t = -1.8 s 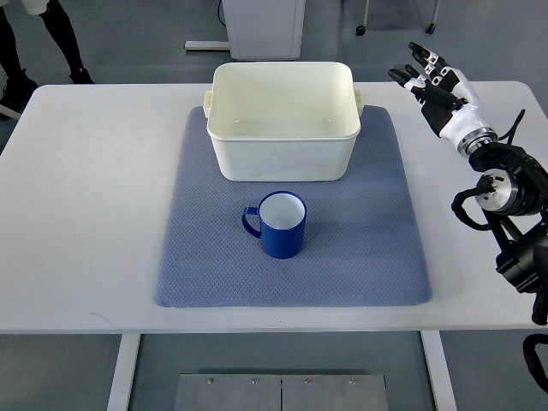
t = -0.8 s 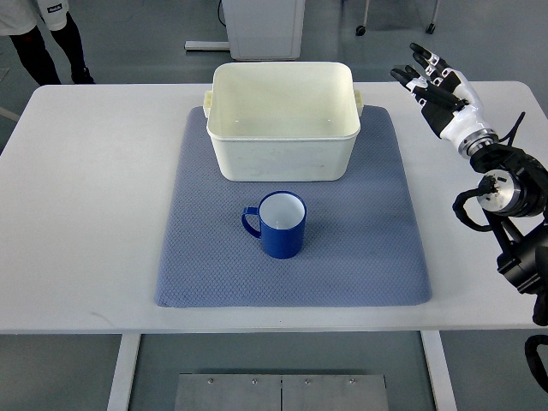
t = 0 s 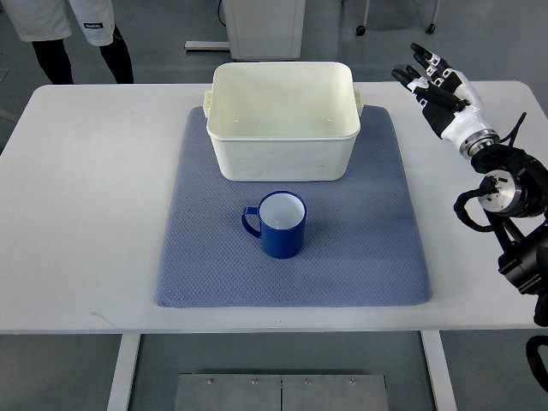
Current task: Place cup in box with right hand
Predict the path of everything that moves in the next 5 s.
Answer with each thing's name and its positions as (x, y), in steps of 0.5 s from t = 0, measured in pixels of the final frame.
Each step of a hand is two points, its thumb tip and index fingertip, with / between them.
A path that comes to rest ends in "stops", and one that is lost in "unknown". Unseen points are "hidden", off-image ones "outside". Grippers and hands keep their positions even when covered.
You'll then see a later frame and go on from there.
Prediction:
right robot hand: (393, 73)/(412, 45) (389, 63)/(408, 32) (355, 61)/(363, 14) (311, 93)/(308, 29) (277, 145)/(263, 78) (263, 181)/(243, 118) (260, 203)/(239, 142) (264, 212)/(245, 154) (268, 217)/(250, 160) (271, 225)/(253, 169) (270, 230)/(253, 175)

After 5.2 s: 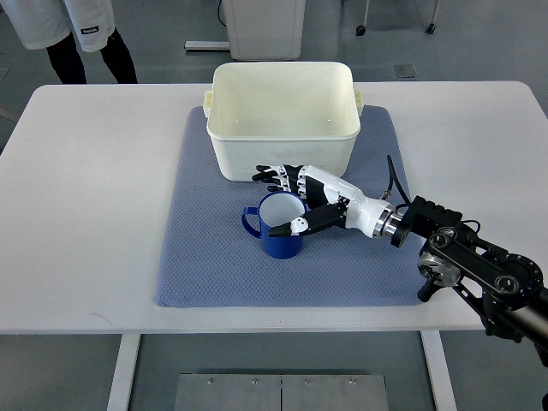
blue mug: (279, 224) (279, 224) (279, 224) (279, 223) (278, 223) (290, 212) (311, 194) (348, 149) (342, 105) (326, 76) (311, 80)
right robot hand: (269, 232)/(253, 177) (267, 238)/(251, 182) (267, 241)/(253, 186) (267, 242)/(255, 190) (265, 237)/(255, 193) (278, 225)/(267, 183) (299, 208)/(287, 164) (335, 165)/(322, 115) (326, 119)/(317, 68) (306, 86)/(304, 39) (288, 88)/(294, 45)

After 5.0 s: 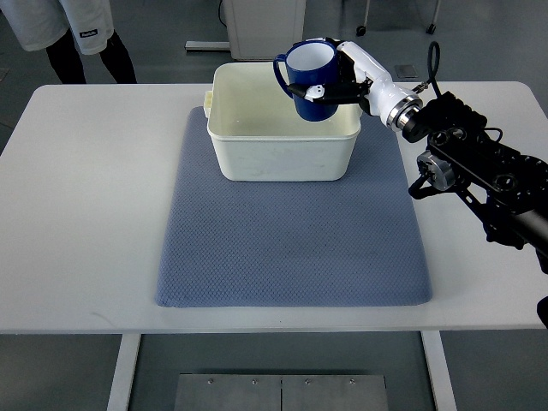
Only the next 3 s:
blue mug: (311, 80) (313, 82) (307, 86) (297, 120) (290, 141) stops
right robot hand: (288, 88)/(294, 45) (290, 89)/(300, 48) (284, 98)/(290, 54) (292, 94)/(302, 46) (312, 89)/(324, 44) (347, 84)/(363, 50) (382, 78)/(401, 56)

